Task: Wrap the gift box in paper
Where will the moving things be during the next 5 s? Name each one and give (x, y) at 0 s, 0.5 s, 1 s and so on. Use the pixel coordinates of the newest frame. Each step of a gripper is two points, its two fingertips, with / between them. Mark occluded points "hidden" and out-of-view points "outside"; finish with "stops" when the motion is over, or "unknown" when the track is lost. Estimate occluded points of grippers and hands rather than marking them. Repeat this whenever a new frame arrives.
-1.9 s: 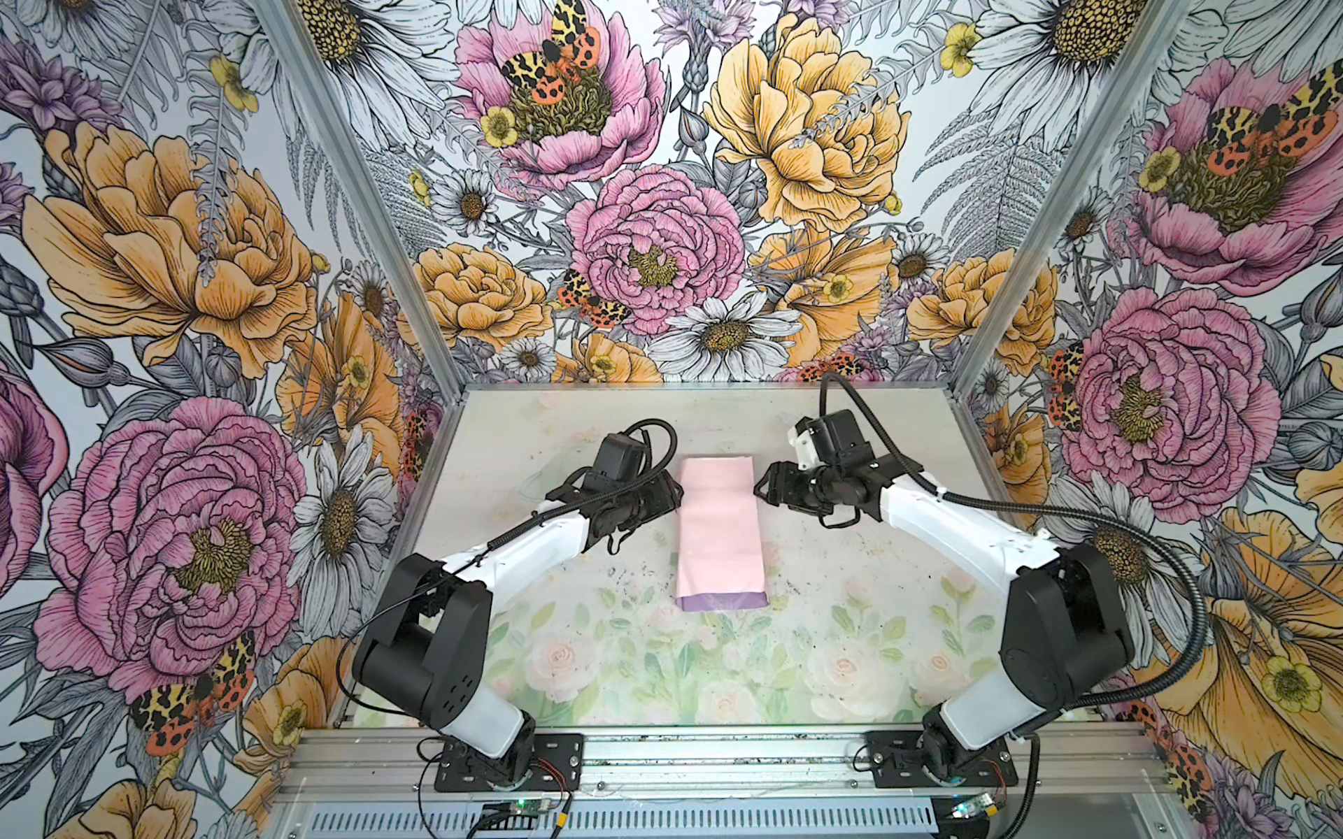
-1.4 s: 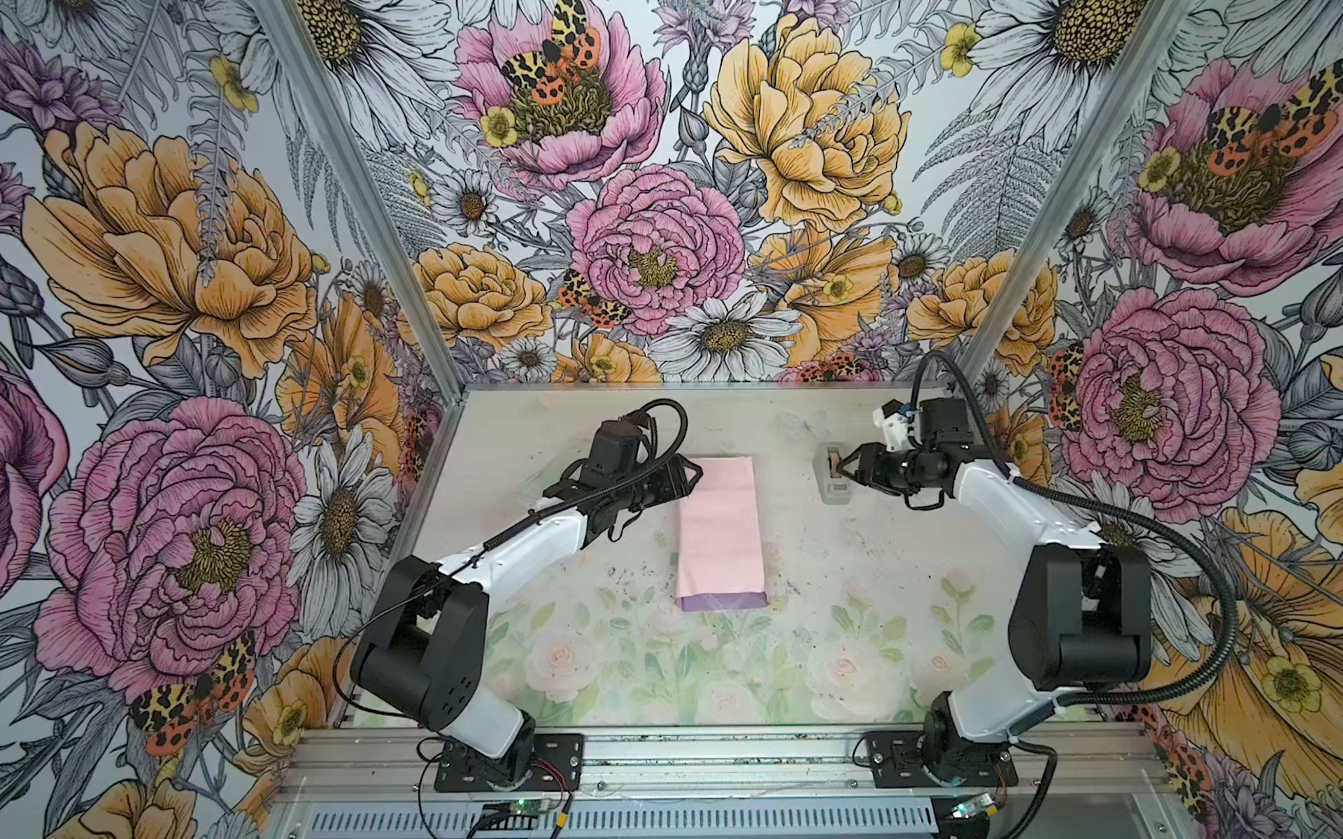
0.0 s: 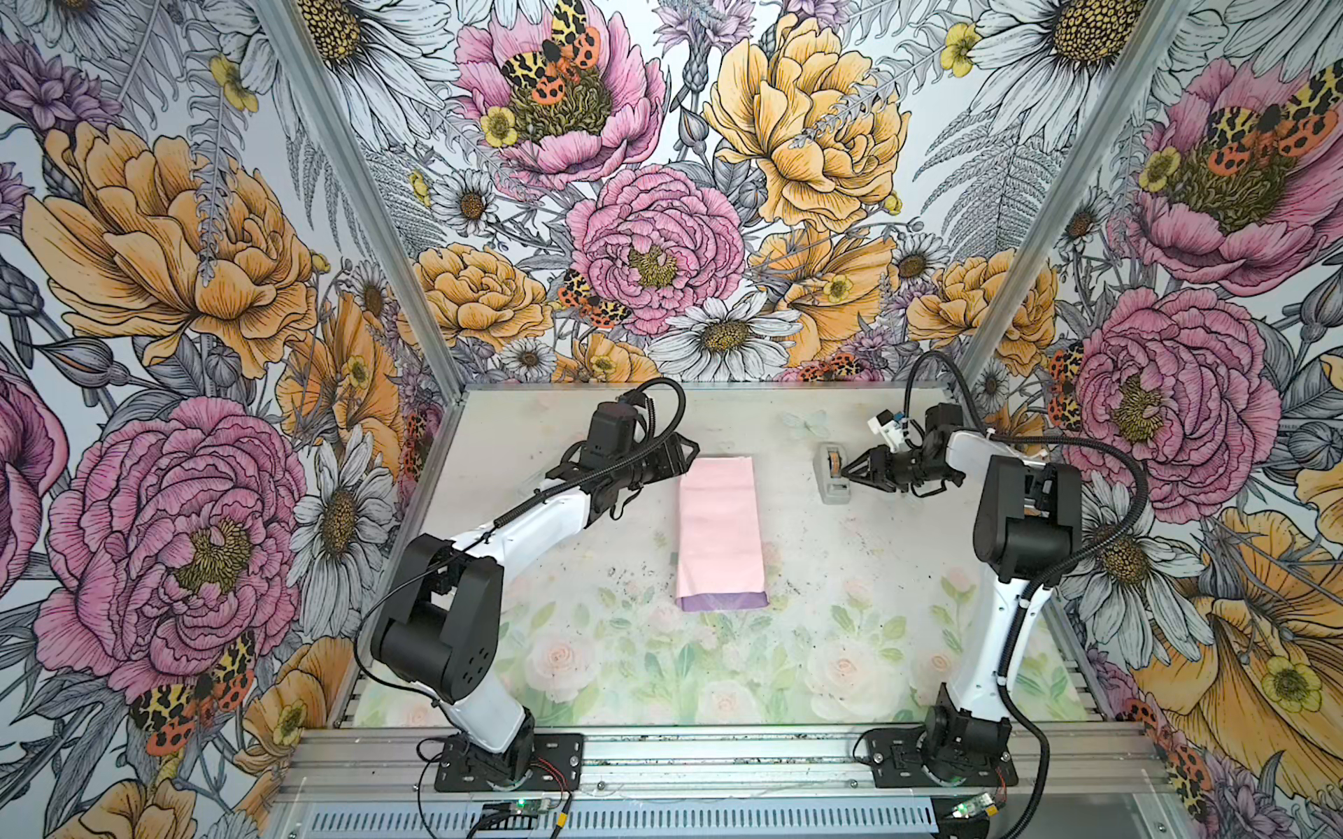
robot's right gripper: (842, 473)/(849, 477) (838, 467)/(847, 471) (831, 476)/(839, 480) (829, 476)/(834, 479) (832, 478)/(833, 478) (840, 465)/(840, 465) (843, 499)/(843, 499) (842, 510)/(842, 511) (846, 516)/(846, 516) (847, 516)/(847, 516) (854, 523)/(854, 523)

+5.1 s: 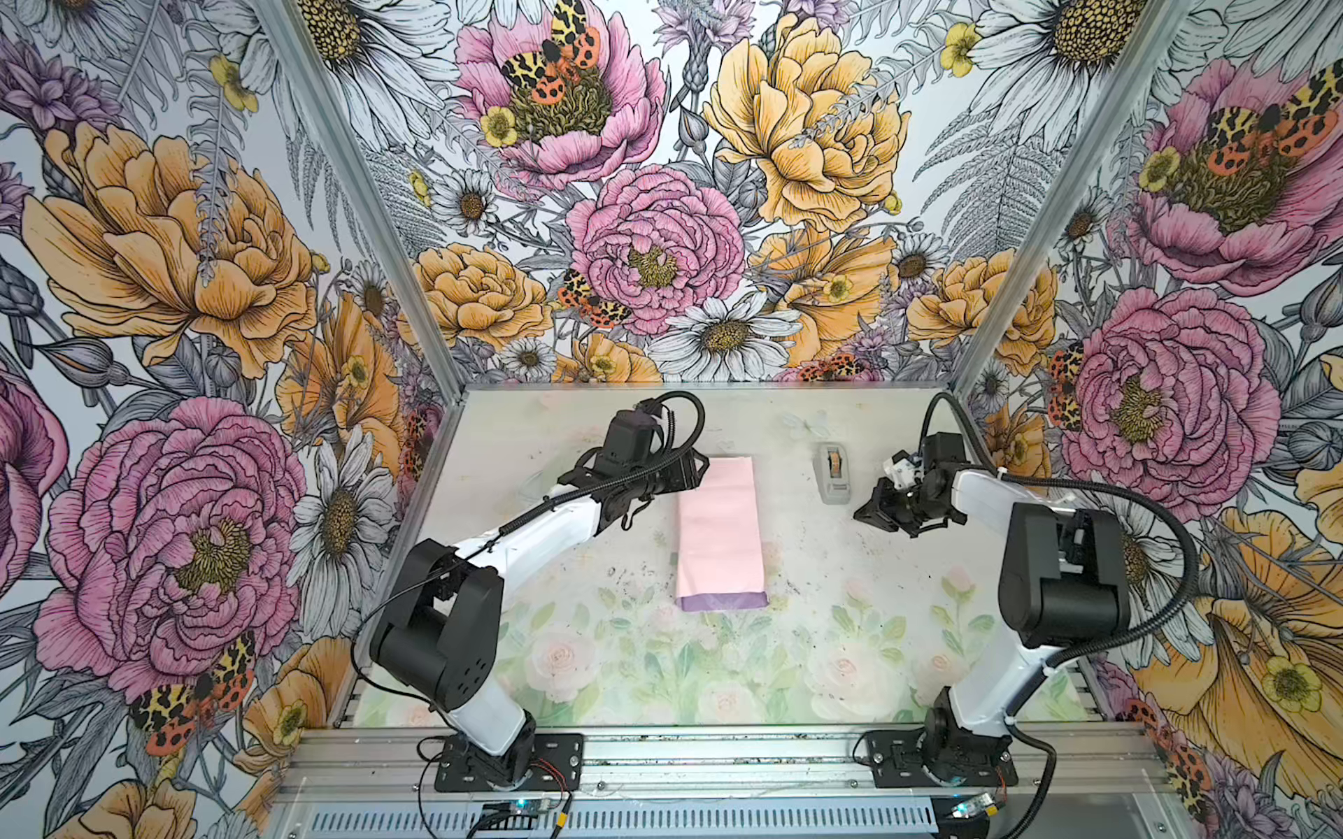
robot's left gripper: (681, 467)/(708, 462) (693, 472)/(718, 469) (703, 470)/(722, 469) (707, 468)/(724, 468) (708, 469)/(725, 469) (721, 476)/(733, 476) (722, 477)/(734, 477) (732, 482)/(740, 482) (743, 488)/(749, 489) stops
robot's right gripper: (855, 516)/(855, 516) (786, 494)/(786, 494) (764, 515)/(765, 515) (752, 515)/(752, 515) (761, 525)/(761, 525) stops

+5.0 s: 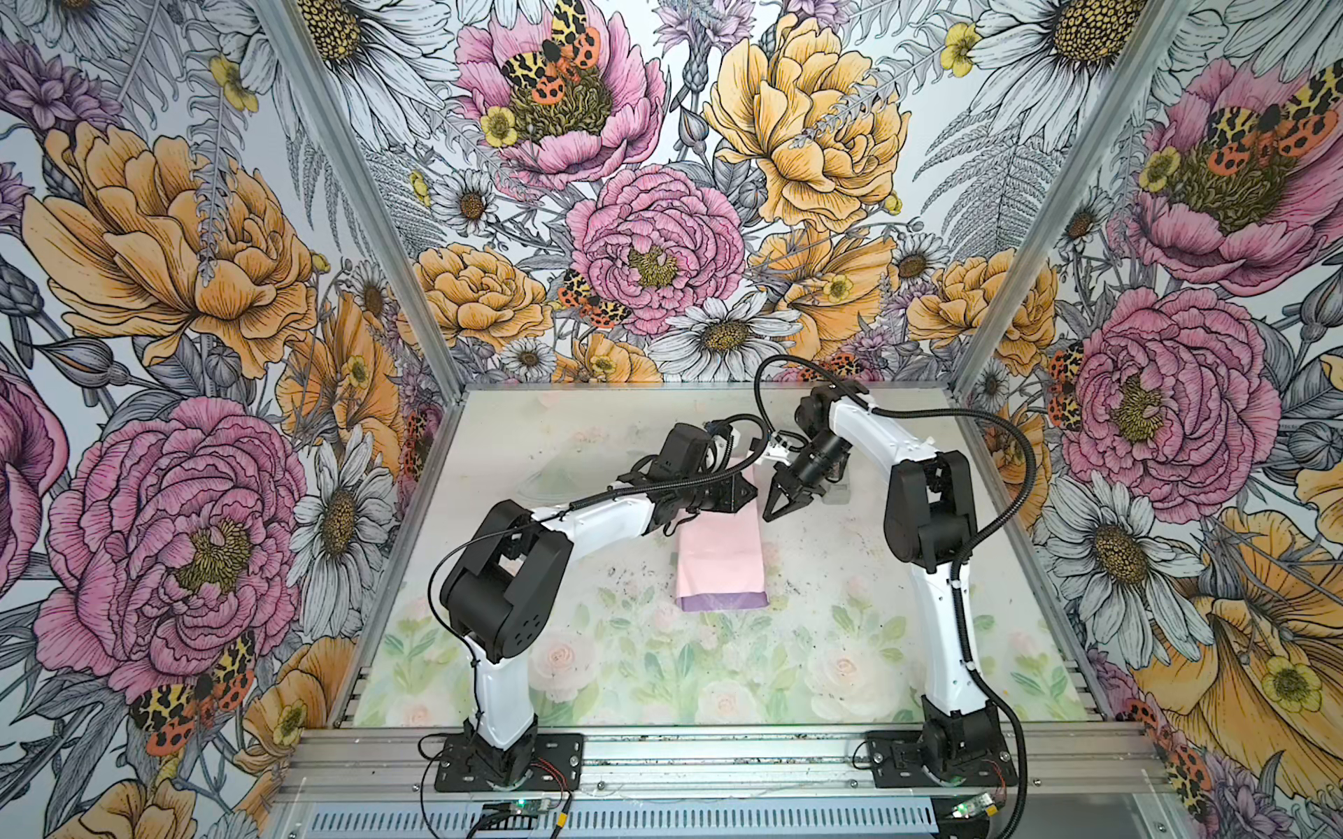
robot's right gripper: (768, 520)/(768, 520) (768, 519)/(768, 519) (768, 519)/(768, 519) (768, 520)/(768, 520) (767, 520)/(767, 520) (765, 519)/(769, 519) (774, 521)/(783, 521) (787, 494)/(797, 493) (764, 501)/(766, 502) stops

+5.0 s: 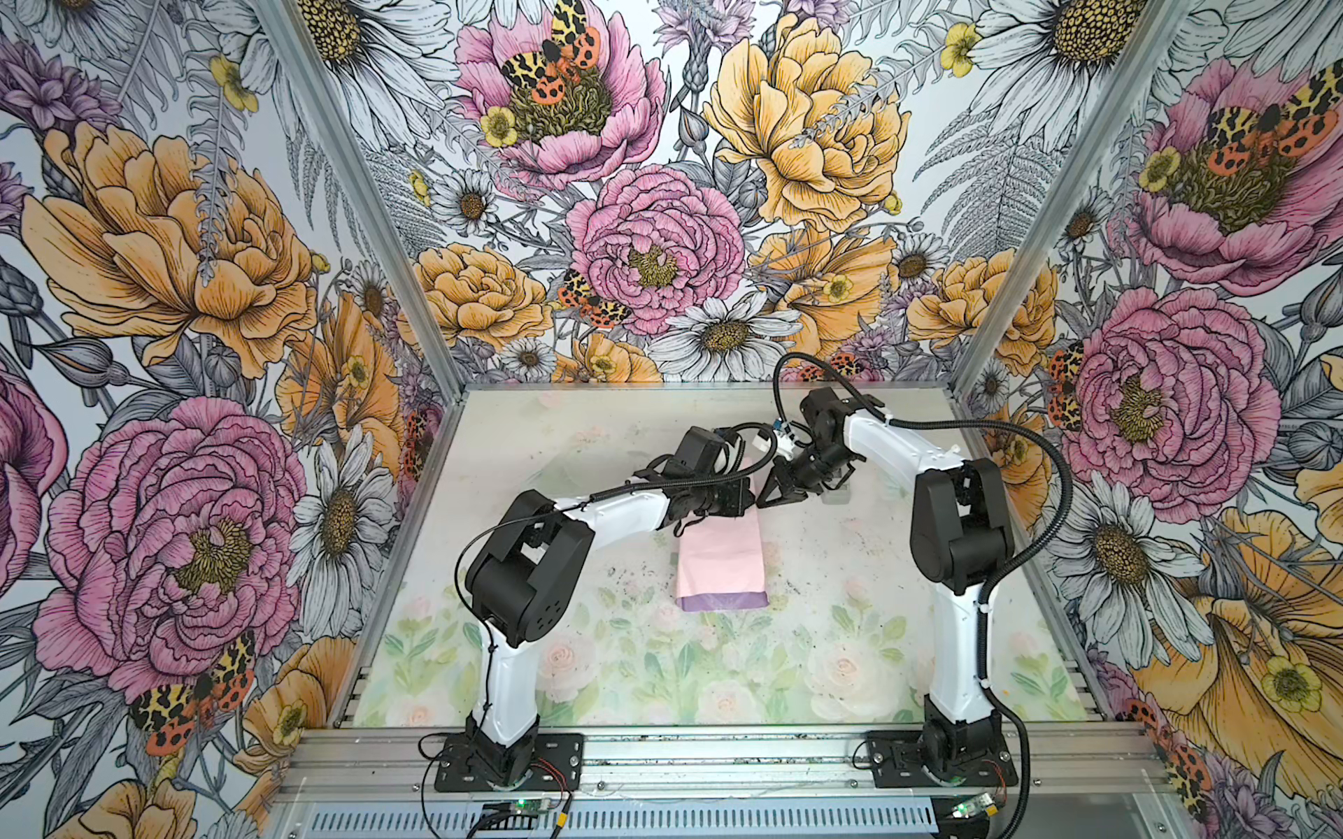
robot's left gripper: (752, 500)/(753, 500) (752, 500)/(753, 500) (752, 500)/(753, 500) (753, 500)/(753, 500) (755, 484)/(761, 484) (693, 455)/(714, 449) (673, 517)/(696, 505) (683, 517)/(696, 510) (685, 506)/(700, 499) (656, 486)/(684, 479) (634, 551)/(666, 552)
robot's right gripper: (759, 505)/(759, 505) (757, 508)/(758, 508) (758, 517)/(758, 517) (756, 529)/(756, 530) (776, 502)/(783, 502) (764, 493)/(786, 493) (747, 499)/(769, 502) (745, 501)/(757, 503) (745, 489)/(764, 493) (772, 477)/(794, 477) (786, 529)/(808, 526)

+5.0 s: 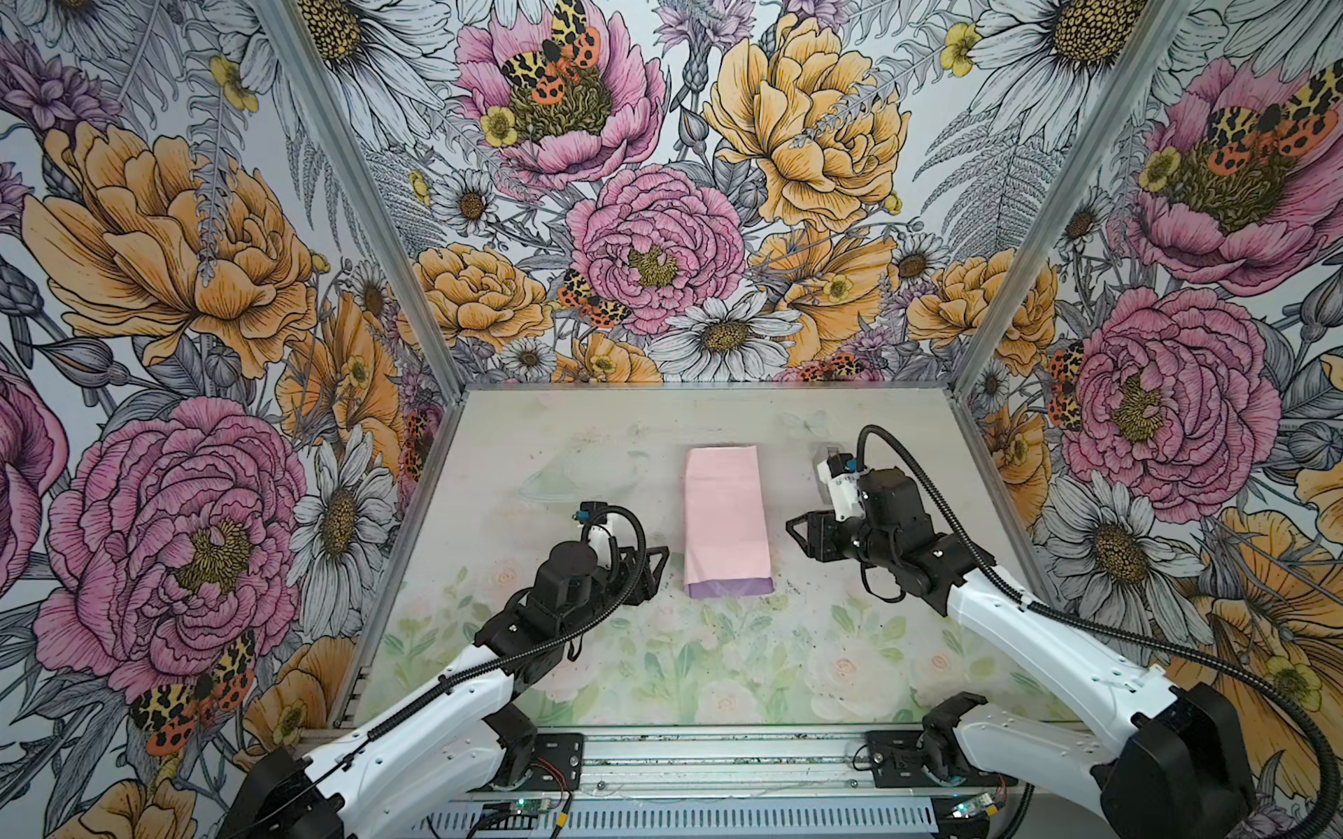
robot's left gripper: (634, 549)/(666, 550) (661, 558)/(693, 564) (673, 557)/(704, 562) (675, 563)/(701, 567) (678, 564)/(702, 569) (679, 565)/(699, 568) (686, 565)/(698, 567) (688, 563)/(698, 565) (688, 564)/(699, 566) (692, 559)/(702, 561) (687, 556)/(710, 561)
robot's right gripper: (787, 525)/(809, 523) (765, 549)/(790, 544) (754, 558)/(778, 551) (759, 561)/(783, 555) (758, 557)/(781, 552) (757, 555)/(775, 552) (759, 550)/(769, 549) (749, 558)/(772, 554) (764, 551)/(779, 548) (763, 551)/(763, 551) (756, 548)/(781, 544)

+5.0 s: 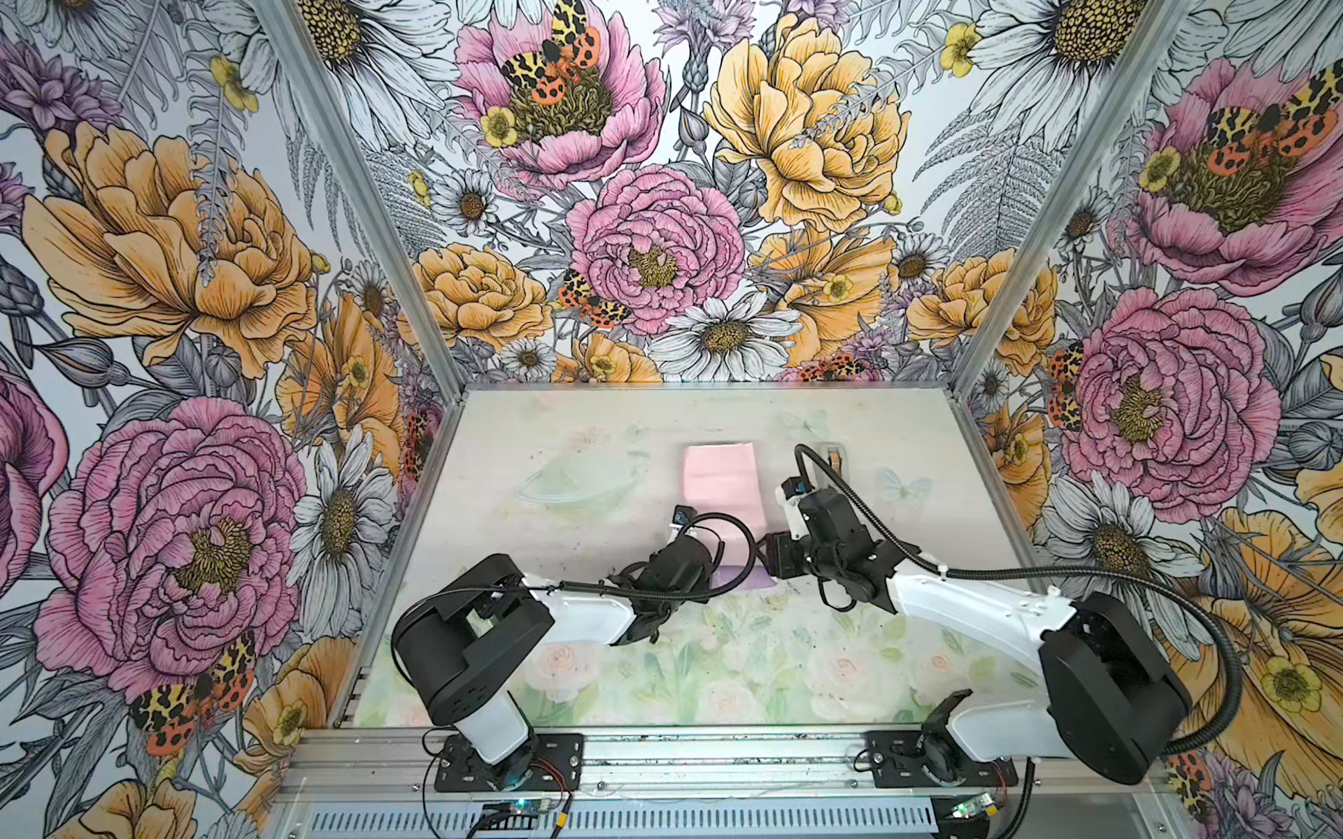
robot's left gripper: (687, 556)/(710, 561) (665, 528)/(699, 529) (684, 525)/(710, 522) (689, 512)/(717, 512) (710, 488)/(733, 529) (725, 500)/(731, 548) stops
robot's right gripper: (756, 548)/(781, 544) (762, 507)/(787, 508) (752, 516)/(773, 519) (760, 513)/(785, 517) (789, 559)/(814, 557) (782, 555)/(806, 552) (780, 554)/(803, 553) (785, 549)/(806, 551) (778, 551)/(793, 553) (768, 555)/(778, 556) (753, 558)/(762, 559)

